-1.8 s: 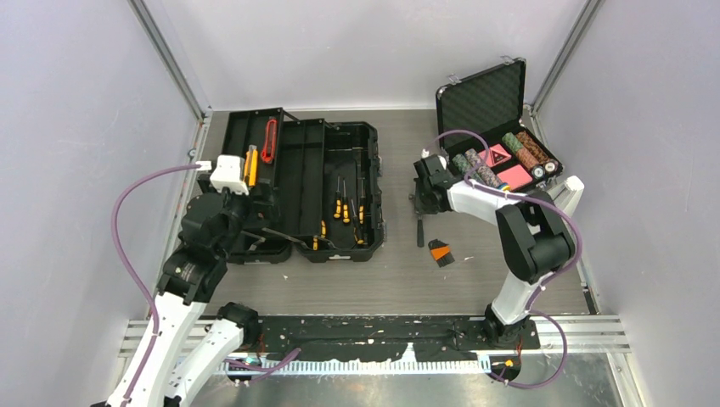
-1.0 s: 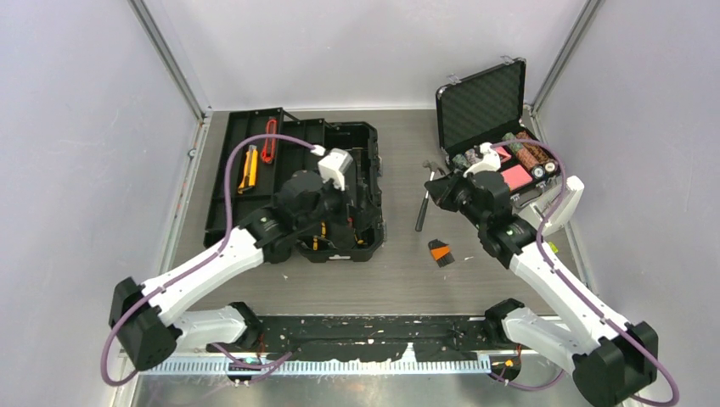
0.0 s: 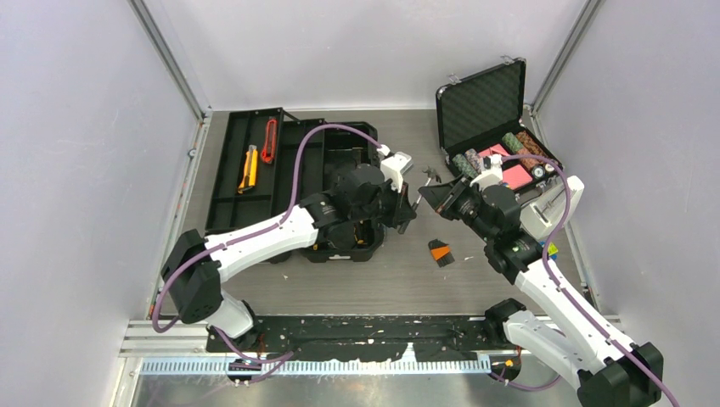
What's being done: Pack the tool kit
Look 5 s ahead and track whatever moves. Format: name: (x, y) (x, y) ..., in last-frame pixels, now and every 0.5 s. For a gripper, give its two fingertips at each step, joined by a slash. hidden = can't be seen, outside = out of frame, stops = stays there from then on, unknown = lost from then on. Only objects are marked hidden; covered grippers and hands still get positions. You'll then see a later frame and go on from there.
small claw hammer: (419, 199) (357, 209) (318, 216) hidden hidden hidden (287, 188) stops
robot's left gripper: (414, 213)/(415, 213) (382, 205)/(382, 205) (294, 185)/(295, 185) (283, 190)/(284, 190) (280, 191)/(285, 193) (280, 188)/(296, 193) (286, 167)/(314, 168) (309, 160)/(334, 160) (298, 154)/(323, 154) (302, 153)/(328, 153) (307, 158)/(331, 159)
robot's right gripper: (421, 190)/(423, 190) (415, 185)/(431, 192) (427, 186)/(454, 194) (434, 189)/(462, 197) (434, 191)/(462, 198) (433, 194)/(462, 200) (431, 201)/(461, 206) (431, 203)/(461, 208) stops

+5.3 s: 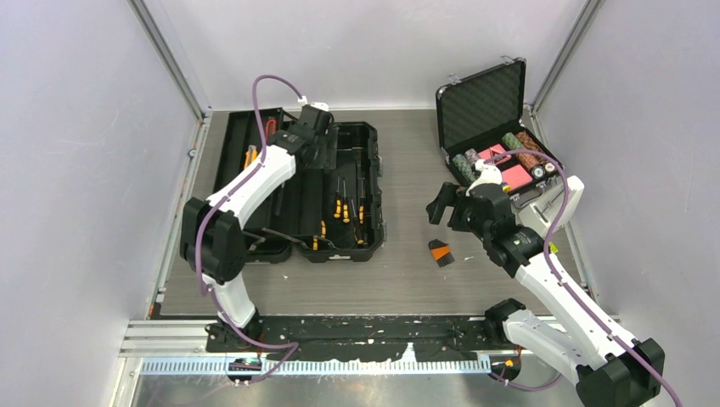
hex key set with orange holder: (441, 253) (441, 253) (441, 253) (441, 253) (438, 254) (434, 256) (433, 256) (433, 256) hidden (422, 216) hidden
robot's left gripper: (302, 160)/(325, 161) (292, 156)/(318, 158) (288, 152)/(322, 152) (260, 179)/(297, 180) (242, 197)/(281, 200) (238, 197)/(276, 200) (238, 198)/(276, 201) (266, 200)/(300, 202) (334, 208)/(363, 213) (389, 198)/(414, 203) (410, 208)/(428, 212)
robot's right gripper: (429, 207)/(460, 212) (428, 208)/(458, 212) (426, 238)/(457, 239) (427, 258)/(457, 256) (425, 254)/(452, 248) (419, 261)/(443, 253) (420, 259)/(443, 254) (425, 256)/(443, 254) (422, 229)/(440, 227) (417, 222)/(433, 216) (417, 222)/(433, 216)

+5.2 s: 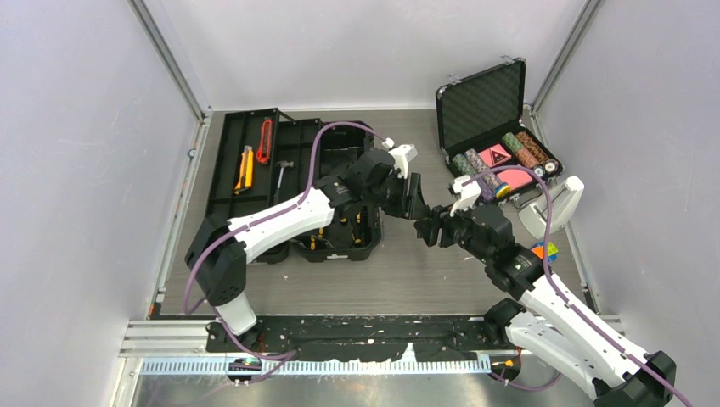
small claw hammer: (279, 188) hidden hidden (279, 188) (279, 188) (279, 188) (279, 188) (279, 188) (279, 188) (281, 188) (299, 194)
hex key set with orange holder: hidden hidden (330, 198) (270, 205) (252, 210) (250, 208) hidden (252, 215) (252, 215) (254, 215) (270, 222)
black plastic toolbox: (292, 187) (292, 187) (292, 187) (292, 187) (292, 187) (292, 187) (292, 187) (292, 187) (292, 187) (294, 187) (312, 194)
robot's left gripper: (417, 211)/(429, 214) (421, 213)/(421, 213) (327, 182)/(327, 182) (258, 208)/(259, 208) (241, 203)/(242, 203) (244, 203)/(244, 202) (243, 211)/(250, 202) (217, 215)/(242, 196) (201, 206)/(239, 193) (195, 214)/(234, 203) (194, 214)/(234, 203)
robot's right gripper: (417, 223)/(433, 217) (413, 223)/(436, 213) (414, 217)/(442, 205) (410, 216)/(438, 205) (410, 216)/(438, 205) (410, 216)/(438, 205) (406, 219)/(434, 208) (404, 220)/(432, 210) (371, 184)/(401, 178) (359, 189)/(384, 184) (379, 200)/(389, 198)

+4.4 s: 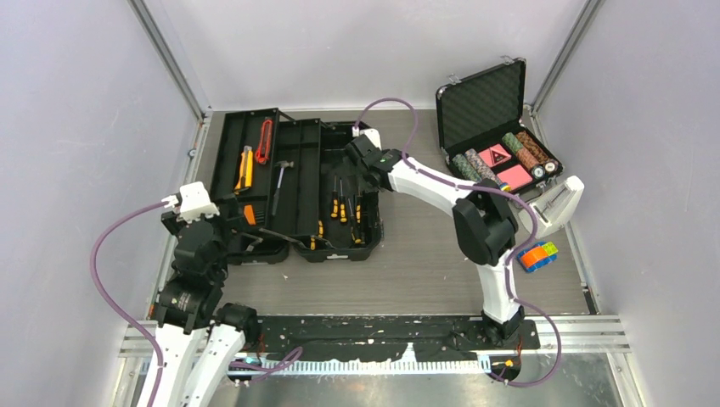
small claw hammer: (279, 188) (297, 193) (328, 199) (332, 199) (335, 199) (336, 200) (335, 202) (334, 203) hidden hidden hidden
hex key set with orange holder: (252, 215) (268, 221) (300, 229) (305, 230) (310, 230) (311, 232) (311, 236) (310, 238) (310, 235) (316, 235) (329, 235)
black plastic toolbox: (292, 187) (310, 193) (340, 199) (344, 199) (348, 199) (348, 200) (345, 203) (340, 204) (321, 202) (312, 195) (323, 192)
robot's left gripper: (195, 214)/(234, 203) (194, 214)/(234, 203) (211, 205)/(249, 196) (216, 184)/(245, 170) (239, 200)/(266, 191) (258, 206)/(276, 199) (275, 200)/(276, 200) (259, 201)/(261, 201) (245, 178)/(248, 178) (255, 156)/(258, 157) (291, 144)/(293, 145)
robot's right gripper: (358, 188)/(384, 183) (376, 198)/(386, 196) (415, 208)/(425, 207) (422, 204)/(432, 204) (422, 204)/(431, 204) (422, 204)/(431, 204) (421, 204)/(430, 204) (410, 211)/(419, 211) (393, 214)/(402, 215) (377, 209)/(386, 211) (374, 207)/(382, 209)

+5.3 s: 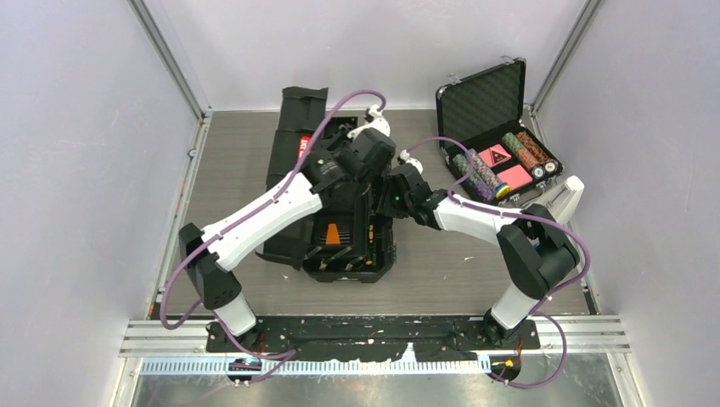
black plastic toolbox: (328, 190) (334, 189) (341, 197) (333, 193) (332, 198) (333, 200) (332, 200) (317, 206) stops
robot's left gripper: (317, 144)/(319, 146) (350, 146)/(354, 149) (352, 134)/(378, 146) (295, 157)/(326, 163) (288, 164)/(319, 168) (295, 168)/(331, 174) (285, 176)/(319, 180) (279, 174)/(313, 177) (295, 153)/(329, 160) (315, 176)/(347, 187) (274, 213)/(308, 218)
robot's right gripper: (374, 207)/(382, 209) (374, 207)/(382, 209) (370, 205)/(378, 207) (369, 195)/(383, 197) (378, 174)/(395, 176) (392, 180)/(413, 178) (352, 216)/(369, 204) (331, 232)/(347, 213) (369, 203)/(392, 184) (381, 179)/(401, 177) (374, 169)/(385, 169)

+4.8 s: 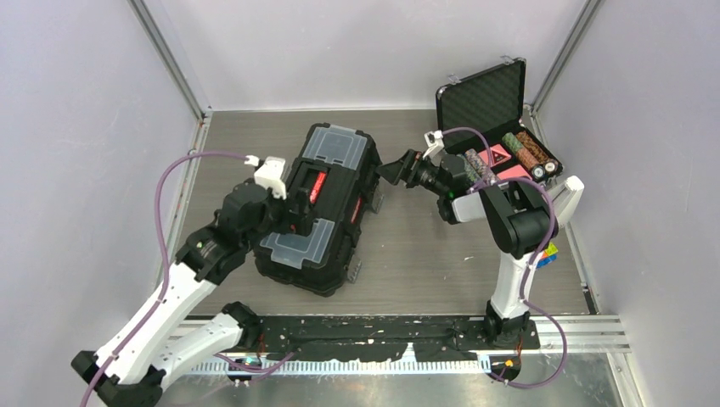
black plastic toolbox: (317, 209) (317, 209) (316, 205) (314, 197) (311, 195) stops
robot's left gripper: (282, 204)/(316, 211) (269, 210)/(302, 206) (276, 182)/(307, 174) (289, 155)/(319, 155) (286, 143)/(321, 149) (322, 189)/(351, 216) (346, 216)/(366, 247) (309, 198)/(340, 220) (298, 196)/(331, 214) (320, 199)/(348, 224) (347, 212)/(368, 239)
robot's right gripper: (375, 169)/(389, 169) (371, 181)/(376, 181) (373, 188)/(379, 188) (381, 203)/(387, 203) (378, 211)/(382, 212) (376, 212)/(379, 213) (374, 216)/(379, 216) (374, 214)/(385, 211) (364, 221)/(371, 217) (366, 220)/(371, 218) (365, 212)/(372, 214)

